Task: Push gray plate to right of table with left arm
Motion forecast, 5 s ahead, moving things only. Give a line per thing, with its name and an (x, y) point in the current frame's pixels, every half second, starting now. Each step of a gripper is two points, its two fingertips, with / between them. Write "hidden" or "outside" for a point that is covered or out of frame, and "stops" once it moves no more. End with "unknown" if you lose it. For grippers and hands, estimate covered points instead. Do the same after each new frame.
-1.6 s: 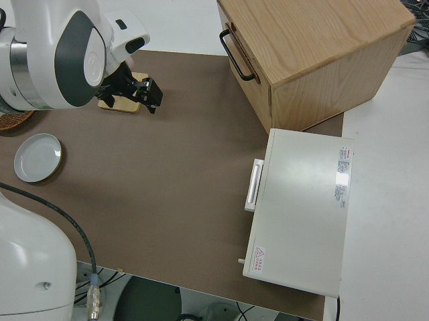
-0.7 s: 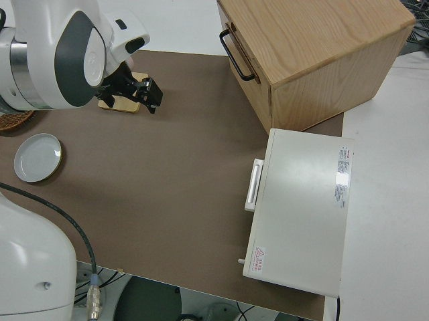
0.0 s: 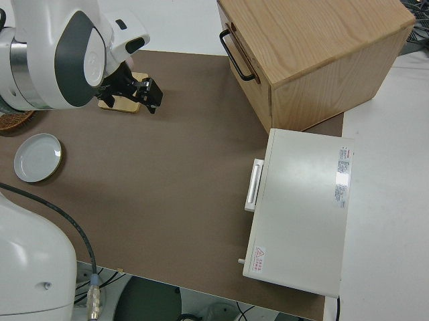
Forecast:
left gripper: outside outside outside outside (15, 150)/(0, 152) (20, 152)/(1, 155) (23, 155)/(5, 158) (23, 159)/(11, 160) (22, 160)/(15, 161) (20, 159)/(17, 161) (25, 160)/(22, 162)

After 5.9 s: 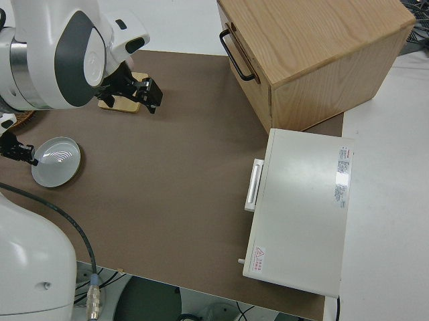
gray plate: (56, 162) (68, 165) (81, 167) (93, 170) (103, 172) (113, 174) (120, 177) (125, 177) (129, 177) stops
left gripper: (37, 163)/(34, 165) (49, 167)/(46, 168) (60, 171)/(58, 172) (71, 174)/(69, 175) (82, 177)/(79, 179) (91, 180)/(88, 182) (97, 183)/(95, 185) (105, 183)/(95, 186) (113, 183)/(96, 188) (98, 173)/(77, 177) (79, 161)/(56, 163)

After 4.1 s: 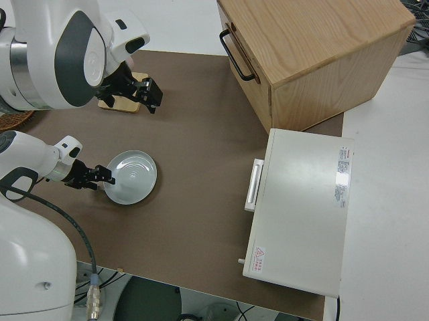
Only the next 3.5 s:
left gripper: (114, 183)/(96, 189) (95, 171)/(74, 175) (76, 159)/(53, 161) outside outside outside outside outside

